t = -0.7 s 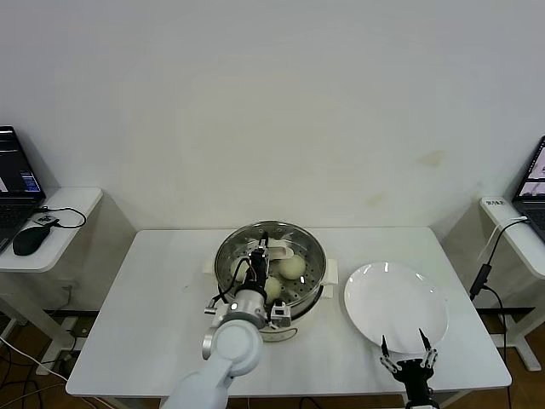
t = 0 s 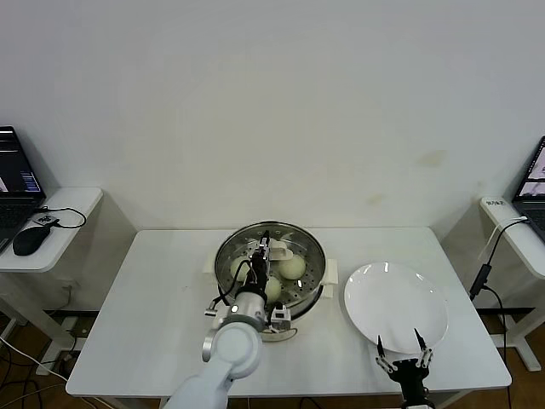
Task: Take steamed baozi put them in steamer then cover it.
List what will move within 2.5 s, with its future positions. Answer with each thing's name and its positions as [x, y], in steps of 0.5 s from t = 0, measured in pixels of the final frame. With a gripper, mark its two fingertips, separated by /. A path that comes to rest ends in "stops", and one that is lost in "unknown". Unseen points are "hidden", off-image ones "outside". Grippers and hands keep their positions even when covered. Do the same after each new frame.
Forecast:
robot's left gripper: [268, 232]/[269, 238] [261, 229]/[265, 250] [218, 244]/[240, 269] [149, 299]/[190, 308] [122, 336]/[164, 335] [120, 349]/[160, 343]
robot's right gripper: [417, 331]/[382, 336] [415, 331]/[380, 337] [414, 330]/[379, 336] [406, 335]/[371, 343] [397, 346]/[363, 356] [391, 348]/[357, 358]

